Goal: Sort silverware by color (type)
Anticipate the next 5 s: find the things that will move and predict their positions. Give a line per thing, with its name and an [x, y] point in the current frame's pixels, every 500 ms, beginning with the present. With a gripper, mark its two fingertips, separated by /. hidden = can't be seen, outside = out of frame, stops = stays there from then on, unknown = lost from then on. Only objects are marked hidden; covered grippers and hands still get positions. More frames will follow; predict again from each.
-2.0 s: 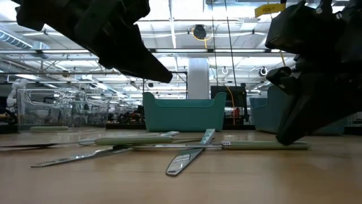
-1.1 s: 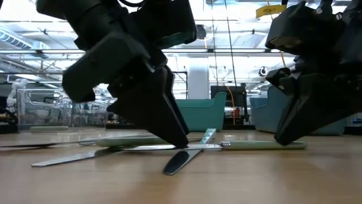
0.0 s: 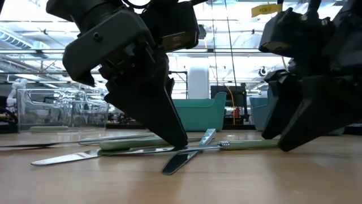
green-handled knife: [206, 147] [209, 145] [211, 143] [213, 141] [213, 139] [208, 129] [208, 87] [205, 91] [221, 80] [241, 57] [269, 2]
green-handled knife: [161, 142] [160, 139] [159, 137] [158, 135] stops
silver knife: [194, 149] [194, 148] [194, 147] [194, 147] [195, 145] [200, 144] [193, 144] stops
silver knife: [115, 150] [116, 149] [118, 148] [120, 147] [124, 145] [129, 144] stops
robot's left gripper: [184, 138]/[183, 143] [187, 114]/[186, 116] [186, 122]/[185, 128] [176, 134]/[174, 144] [176, 141]/[176, 143] [176, 130]/[176, 130] [178, 93]/[178, 93] [175, 95]/[175, 95] [195, 54]/[197, 56] outside outside
robot's right gripper: [278, 147]/[265, 139] [293, 175]/[287, 171] [292, 174]/[288, 172] [292, 175]/[289, 172] [294, 168]/[290, 166] [293, 129]/[280, 124] [287, 94]/[272, 92] [268, 91]/[267, 91] [272, 97]/[270, 97] [301, 56]/[299, 56] [291, 2]/[289, 4]

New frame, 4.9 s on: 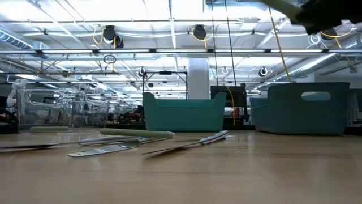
green-handled knife: [269, 2] hidden hidden hidden hidden hidden [141, 9] [127, 24] [105, 51] [86, 72] [76, 86]
robot's left gripper: outside outside outside outside outside outside outside [126, 40]/[127, 39] [97, 63]/[98, 63] [76, 81]/[77, 82] [64, 93]/[66, 93]
robot's right gripper: [298, 16]/[295, 18] outside outside outside outside outside [226, 0]/[227, 9] [226, 3]/[227, 12] [225, 9]/[227, 18] [225, 10]/[227, 19] [225, 12]/[226, 21]

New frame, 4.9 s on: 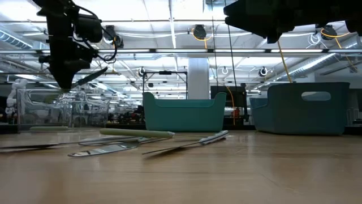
green-handled knife: [76, 84] [73, 90] [63, 114] [62, 122] [63, 125] [65, 128] [65, 128] [65, 128] [65, 128] hidden hidden
green-handled knife: [160, 134] [160, 134] [160, 134] [160, 134] [160, 134] [160, 134] [160, 134] [161, 134] [161, 134] [167, 136] [178, 135]
silver knife: [192, 144] [192, 144] [192, 144] [192, 144] [192, 144] [192, 144] [192, 144] [192, 144] [192, 144] [191, 143] [217, 145]
robot's left gripper: [66, 91]/[67, 92] [64, 98]/[66, 98] [63, 98]/[67, 99] [84, 94]/[88, 94] [106, 82]/[110, 80] [130, 67]/[131, 64] [135, 89]/[134, 85] [139, 99]/[134, 106] [132, 117]/[127, 135] [128, 128]/[126, 146] [127, 138]/[127, 140]
robot's right gripper: [225, 12]/[226, 20] [225, 12]/[226, 21] [225, 12]/[226, 21] [225, 14]/[226, 22] [225, 21]/[227, 29] [222, 38]/[223, 46] [222, 55]/[222, 63] [223, 58]/[223, 66] stops

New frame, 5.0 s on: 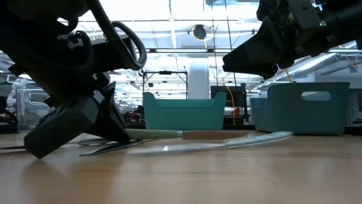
green-handled knife: [178, 135] [174, 107] [171, 72] [169, 35] [153, 25] [139, 33] [116, 48] [91, 67] [71, 85] [68, 101] [73, 110]
silver knife: [217, 145] [230, 145] stops
robot's left gripper: [127, 138]/[127, 140] [134, 107]/[134, 109] [138, 73]/[138, 75] [137, 39]/[137, 40] [123, 29]/[123, 30] [109, 38]/[110, 38] [99, 51]/[100, 51] [62, 66]/[63, 67] [43, 75]/[45, 75] [45, 87]/[46, 88] [53, 93]/[54, 95]
robot's right gripper: [224, 60]/[224, 68] [224, 61]/[224, 68] [236, 34]/[233, 42] [251, 22]/[249, 26] [253, 28]/[253, 28] [252, 29]/[252, 30] [255, 36]/[254, 36] [255, 39]/[255, 39] stops

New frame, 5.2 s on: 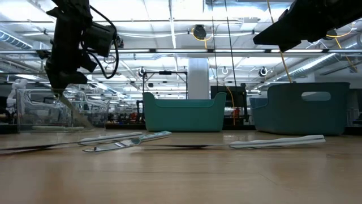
green-handled knife: [74, 111] [66, 121] [62, 128] [64, 128] stops
silver knife: [233, 144] [233, 144] [233, 144] [233, 144] [233, 144] [233, 144] [233, 144] [233, 144] [233, 144] [231, 144] [238, 126]
robot's left gripper: [56, 94]/[57, 96] [60, 94]/[64, 99] [89, 92]/[94, 96] [98, 82]/[104, 85] [94, 70]/[97, 71] [81, 95]/[83, 97] [80, 100]/[83, 103] [111, 79]/[113, 79] [113, 77]/[115, 77] stops
robot's right gripper: [255, 39]/[255, 39] [256, 41]/[256, 41] [257, 43]/[257, 43] [258, 45]/[257, 46] [258, 45]/[258, 45] [258, 45]/[258, 45] [258, 45]/[258, 45] [271, 54]/[269, 55] [311, 143]/[293, 142] [308, 149]/[299, 147] [315, 130]/[308, 130]

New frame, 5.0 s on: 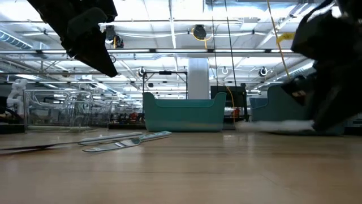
silver knife: [238, 126] [227, 75] [226, 38] [231, 11] hidden [243, 18] [249, 29] [259, 48] [269, 66] [271, 66] [272, 65]
robot's left gripper: [115, 76]/[117, 75] [116, 76]/[118, 75] [118, 74]/[120, 73] [120, 73]/[122, 72] [120, 73]/[122, 72] [120, 73]/[122, 72] [122, 71]/[124, 70] stops
robot's right gripper: [315, 130]/[308, 130] [294, 85]/[289, 85] [268, 32]/[265, 32] [263, 13]/[262, 11] [265, 8]/[264, 7] outside [283, 27]/[284, 27] [285, 46]/[287, 45] [289, 53]/[290, 53] [294, 58]/[295, 57] [298, 51]/[299, 51]

